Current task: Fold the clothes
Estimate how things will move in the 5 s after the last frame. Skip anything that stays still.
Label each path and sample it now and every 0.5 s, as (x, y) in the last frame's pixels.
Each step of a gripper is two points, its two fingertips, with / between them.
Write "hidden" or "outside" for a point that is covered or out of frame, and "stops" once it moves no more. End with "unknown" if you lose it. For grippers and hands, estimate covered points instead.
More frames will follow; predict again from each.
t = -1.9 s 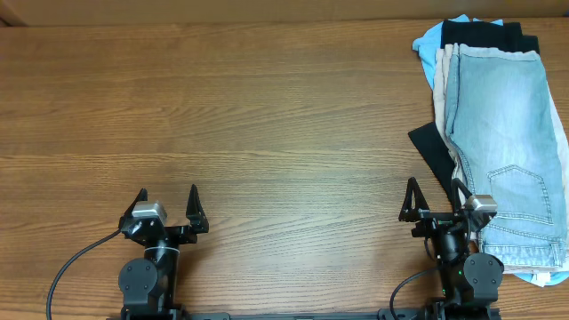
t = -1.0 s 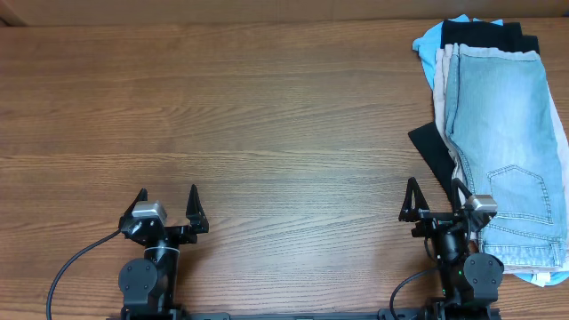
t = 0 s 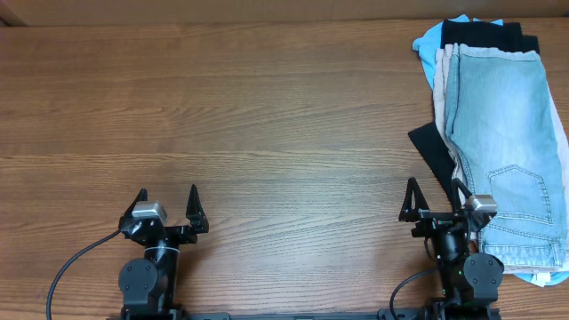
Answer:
light blue denim shorts: (506, 153) (506, 153) (506, 153) (506, 153) (506, 153) (506, 153) (506, 153) (506, 153) (506, 153) (506, 149) (420, 135)
robot's left gripper: (147, 190)/(193, 186) (145, 190)/(192, 185) (133, 185)/(183, 179) (120, 153)/(175, 149) (132, 113)/(184, 109) (160, 123)/(204, 117) (165, 121)/(208, 116) (164, 117)/(208, 112) (164, 117)/(208, 112) (158, 93)/(203, 88) (125, 96)/(172, 87)
robot's right gripper: (412, 179)/(454, 180) (413, 178)/(455, 178) (424, 172)/(470, 170) (446, 126)/(504, 126) (430, 80)/(483, 82) (535, 114)/outside (547, 149)/outside (548, 156)/(562, 167) (550, 164)/(550, 164) (505, 114)/(505, 114) (290, 113)/(290, 113)

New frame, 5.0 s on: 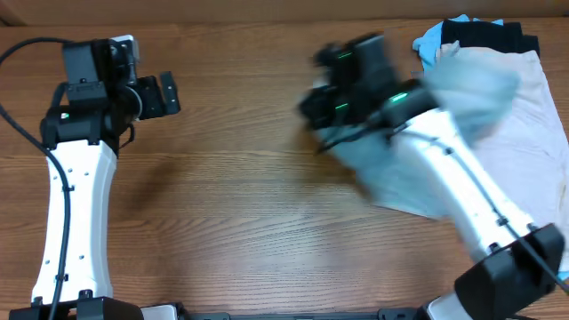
light blue denim shorts: (420, 135) (269, 157) (249, 160) (249, 160) (249, 160) (246, 159) (230, 156) (220, 155) stops
robot's left gripper: (125, 96)/(172, 87) (113, 98)/(160, 87) (142, 78)/(190, 81) (265, 63)/(299, 84) (267, 77)/(298, 98) (242, 78)/(276, 92) (138, 106)/(177, 105) (115, 63)/(163, 58) (150, 45)/(201, 38) (77, 121)/(144, 106) (86, 141)/(145, 125)
robot's right gripper: (290, 113)/(290, 113) (218, 165)/(241, 155) (316, 109)/(345, 113) (374, 103)/(404, 113) (373, 104)/(404, 114) (373, 105)/(404, 115) (366, 111)/(398, 119) (311, 134)/(341, 131) (310, 143)/(342, 139) (313, 155)/(346, 150) (310, 161)/(342, 153)

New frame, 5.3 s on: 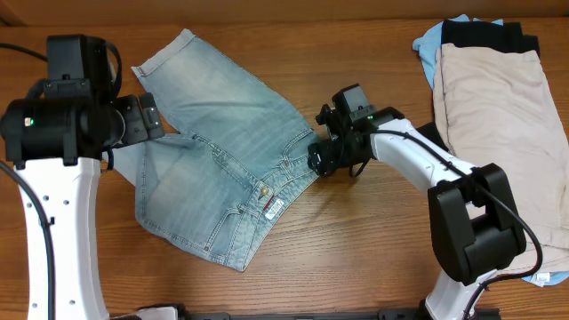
light blue denim shorts: (220, 155) (222, 152) (290, 124) stops
robot's left gripper: (92, 135)/(149, 120) (107, 131)/(159, 118) (114, 113)/(164, 100) (168, 102)/(211, 100) (203, 128)/(233, 123) (200, 136)/(218, 132) (196, 143)/(196, 143) (184, 114)/(214, 107) (194, 134)/(220, 128) (196, 133)/(217, 128) (197, 128)/(215, 124)
robot's right gripper: (311, 165)/(338, 157) (326, 151)/(326, 151) (378, 73)/(389, 74) (364, 80)/(400, 84) (364, 87)/(400, 91) stops

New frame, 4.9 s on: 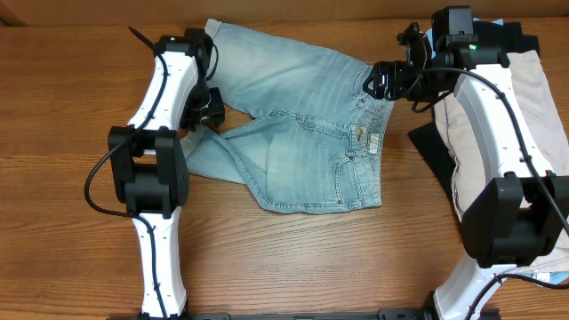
light blue denim shorts: (292, 124) (292, 124) (292, 124) (291, 123) (290, 121) (289, 125) (287, 129) (281, 134) (275, 138) (270, 141) (261, 138)
robot's left gripper: (197, 130)/(216, 125) (198, 127)/(216, 123) (201, 133)/(216, 129) (206, 143)/(206, 142) (199, 126)/(199, 126) (182, 159)/(183, 159) (172, 220)/(173, 219) (158, 231)/(180, 213) (167, 174)/(210, 164) (170, 179)/(210, 174) (179, 147)/(189, 145)

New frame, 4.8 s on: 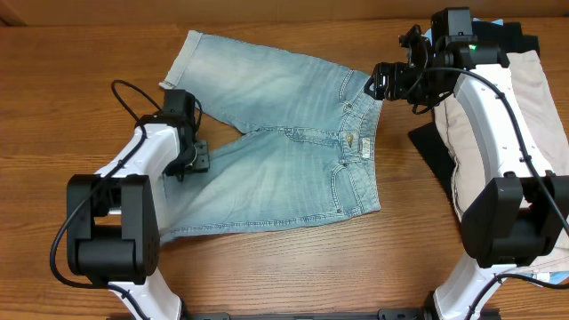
light blue denim shorts: (267, 142) (251, 130) (251, 130) (251, 130) (261, 132) (272, 135) stops
robot's left gripper: (182, 167)/(198, 165) (152, 99)/(186, 94) (147, 86)/(191, 82) (172, 58)/(217, 58) (219, 66)/(258, 72) (221, 96)/(257, 101) (209, 117)/(246, 115) (163, 60)/(211, 50) (163, 136)/(219, 120) (169, 262)/(181, 215) (180, 267)/(182, 223)
robot's right gripper: (366, 90)/(402, 94) (366, 91)/(402, 96) (330, 117)/(364, 118) (299, 156)/(331, 149) (311, 168)/(345, 163) (330, 160)/(365, 161) (332, 127)/(362, 131) (355, 68)/(403, 74) (400, 128)/(452, 145) (393, 147)/(435, 172) (365, 153)/(409, 164)

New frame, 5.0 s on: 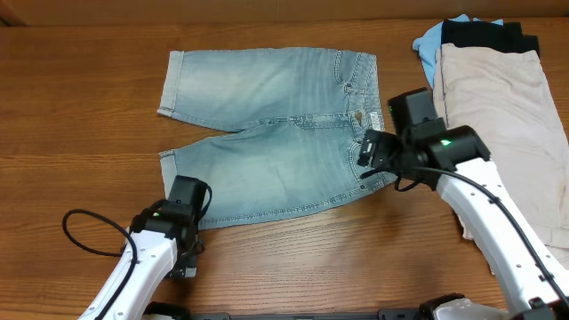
light blue denim shorts: (275, 135) (275, 135) (275, 135) (275, 136) (275, 136) (275, 136) (276, 136) (286, 151) (289, 150) (284, 137) (283, 135)
robot's left gripper: (180, 267)/(182, 223) (177, 247)/(179, 225) (177, 220)/(177, 219) (179, 223)/(179, 222) (180, 223)/(180, 222) (180, 223)/(180, 222) (177, 224)/(178, 223) (140, 207)/(141, 205) (155, 125)/(156, 124) (165, 96)/(193, 68) (177, 86)/(219, 77)
robot's right gripper: (365, 153)/(409, 164) (351, 155)/(395, 163) (353, 155)/(392, 162) (366, 171)/(389, 184) (379, 172)/(398, 185) (383, 176)/(394, 183) (387, 185)/(388, 186) (403, 212)/(404, 212) (397, 172)/(398, 173) (371, 116)/(404, 136) (381, 139)/(421, 152)

